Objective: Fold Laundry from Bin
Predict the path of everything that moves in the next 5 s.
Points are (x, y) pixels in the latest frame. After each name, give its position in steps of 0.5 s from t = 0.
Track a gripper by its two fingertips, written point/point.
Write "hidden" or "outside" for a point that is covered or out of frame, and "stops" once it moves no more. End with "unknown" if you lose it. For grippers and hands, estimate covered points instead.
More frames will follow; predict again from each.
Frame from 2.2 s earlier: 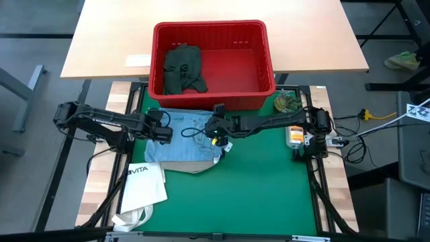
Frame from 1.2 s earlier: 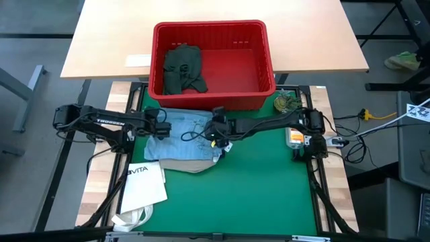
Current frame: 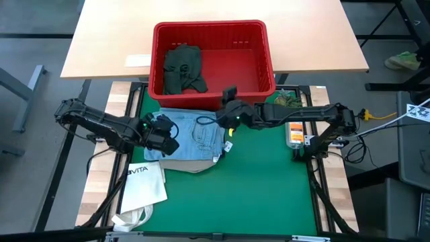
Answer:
dark green button-up shirt: (183, 70) (183, 70) (183, 70) (183, 70) (183, 70) (183, 70) (183, 70) (183, 70) (183, 70) (185, 69) (198, 64)
left gripper: (163, 157)/(169, 148) (176, 143)/(183, 135) (192, 92)/(185, 83) (187, 76)/(178, 70) (189, 69)/(179, 63) (191, 72)/(179, 65) (189, 71)/(181, 66) (187, 70)/(184, 67) (186, 68)/(184, 66) (190, 49)/(188, 47) (203, 31)/(201, 28)
right gripper: (222, 128)/(221, 117) (219, 116)/(218, 106) (216, 126)/(215, 114) (209, 135)/(206, 124) (208, 136)/(205, 125) (206, 138)/(204, 128) stops

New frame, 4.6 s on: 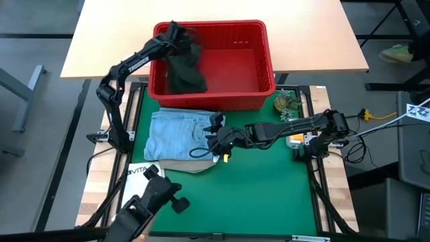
dark green button-up shirt: (185, 69) (201, 63) (212, 62) (198, 78) (202, 88) (205, 92) (205, 93) (205, 93) (204, 96) (206, 97) (214, 99)
left gripper: (191, 44)/(189, 42) (206, 27)/(204, 25) (207, 27)/(206, 24) (201, 52)/(200, 49) (207, 69)/(207, 66) (212, 76)/(212, 73) (212, 77)/(212, 74) (212, 77)/(212, 74) (212, 80)/(212, 77) stops
right gripper: (206, 139)/(204, 129) (206, 139)/(204, 129) (206, 139)/(204, 129) (211, 141)/(209, 131) (225, 150)/(224, 140) (219, 138)/(221, 127) (209, 132)/(212, 120) (204, 128)/(209, 118) (206, 124)/(207, 121) (207, 121)/(208, 118) (227, 114)/(228, 111)

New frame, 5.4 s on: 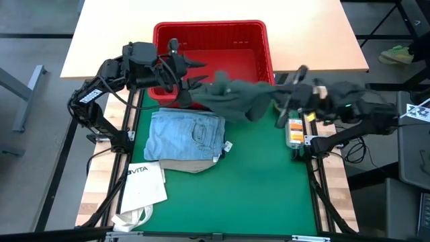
dark green button-up shirt: (235, 97) (251, 99) (257, 101) (257, 101) (255, 100) (250, 97) (245, 95) (237, 106) (227, 126) (219, 145) (224, 163)
left gripper: (208, 77)/(206, 65) (209, 94)/(210, 81) (212, 100)/(213, 90) (215, 98)/(216, 92) (212, 93)/(212, 91) (198, 86)/(198, 83) (184, 79)/(184, 76) (181, 105)/(182, 102) (185, 152)/(186, 150) (183, 182)/(184, 180) (191, 205)/(193, 203)
right gripper: (264, 92)/(265, 89) (281, 85)/(282, 83) (288, 83)/(288, 80) (287, 83)/(287, 80) (289, 83)/(290, 80) (296, 83)/(296, 80) (302, 82)/(303, 80) (301, 98)/(301, 95) (293, 125)/(293, 122) (279, 151)/(277, 149) (282, 182)/(281, 179)

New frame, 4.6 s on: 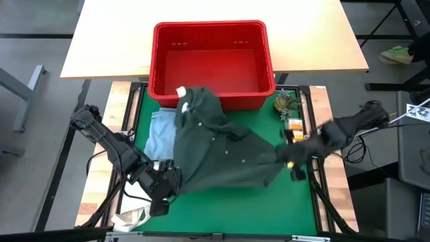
dark green button-up shirt: (218, 149) (226, 166) (229, 175) (232, 185) (234, 192) stops
left gripper: (182, 188)/(183, 185) (193, 210)/(195, 207) (194, 219)/(196, 217) (195, 228)/(197, 226) (196, 235)/(198, 232) (196, 229)/(200, 223) (196, 224)/(202, 214) (198, 213)/(205, 201) (209, 182)/(214, 169) (210, 147)/(212, 134) (198, 144)/(200, 136)
right gripper: (275, 157)/(274, 154) (284, 188)/(283, 186) (289, 200)/(287, 198) (293, 213)/(291, 210) (296, 222)/(294, 219) (294, 222)/(292, 216) (291, 222)/(290, 212) (287, 220)/(285, 208) (274, 213)/(272, 202) (267, 210)/(265, 200) (267, 210)/(265, 200)

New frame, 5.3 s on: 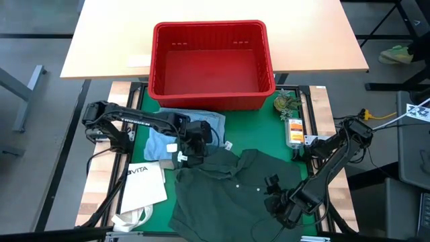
dark green button-up shirt: (234, 194) (238, 199) (241, 204) (243, 206) (243, 206) (243, 206) (243, 207) (243, 208) (241, 210) (240, 212) (239, 213)
left gripper: (196, 144)/(196, 141) (191, 168)/(192, 165) (186, 191)/(188, 189) (184, 201)/(186, 198) stops
right gripper: (267, 210)/(265, 200) (263, 202)/(260, 192) (258, 195)/(255, 185) (243, 187)/(239, 176) (234, 190)/(229, 179) (237, 185)/(234, 179) (236, 186)/(234, 183) (243, 200)/(241, 198) (244, 205)/(242, 201) (246, 209)/(243, 205) (248, 214)/(245, 209)

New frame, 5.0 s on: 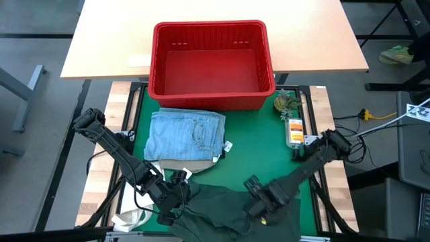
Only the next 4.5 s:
left gripper: (184, 200)/(186, 198) (184, 200)/(186, 198) (184, 200)/(186, 198) (185, 201)/(188, 196) (183, 205)/(190, 196) (179, 216)/(187, 206) (177, 228)/(186, 219) (177, 234)/(188, 225) (178, 232)/(189, 224) (178, 229)/(189, 222)
right gripper: (248, 214)/(245, 209) (248, 209)/(245, 205) (248, 205)/(245, 201) (248, 205)/(245, 201) stops

